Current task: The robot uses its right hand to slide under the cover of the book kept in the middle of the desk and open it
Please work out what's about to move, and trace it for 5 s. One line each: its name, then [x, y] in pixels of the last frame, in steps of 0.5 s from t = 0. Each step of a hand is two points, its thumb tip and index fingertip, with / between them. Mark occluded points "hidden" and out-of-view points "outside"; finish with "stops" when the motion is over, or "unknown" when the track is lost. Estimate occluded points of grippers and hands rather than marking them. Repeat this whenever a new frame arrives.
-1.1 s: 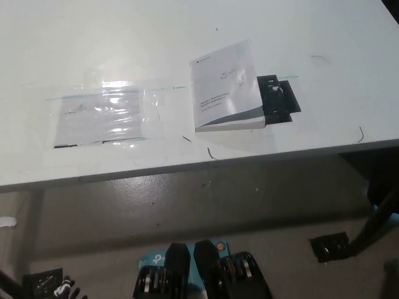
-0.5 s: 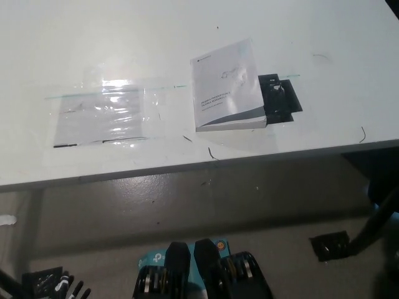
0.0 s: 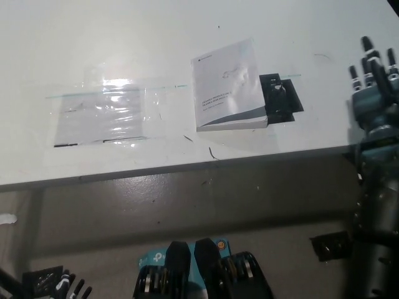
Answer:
white paperback book: [228, 89] [228, 89] [228, 89] [228, 88] [227, 84] [204, 87] [198, 90] [200, 88] stops
left black robot hand: [67, 271]/[73, 276] [68, 270]/[75, 275] [70, 271]/[77, 275] [72, 270]/[79, 274] [72, 270]/[79, 274] [73, 269]/[81, 273] [72, 266]/[81, 269] [72, 267]/[80, 271] [73, 271]/[79, 275] [73, 273]/[79, 278] [70, 275]/[77, 280]
right black robot hand: [365, 39]/[390, 50] [314, 53]/[340, 64] [277, 72]/[303, 82] [245, 80]/[272, 89] [197, 100]/[233, 92] [176, 126]/[208, 94] [175, 135]/[202, 91] [187, 130]/[214, 91] [230, 128]/[252, 106] [334, 126]/[365, 114] outside

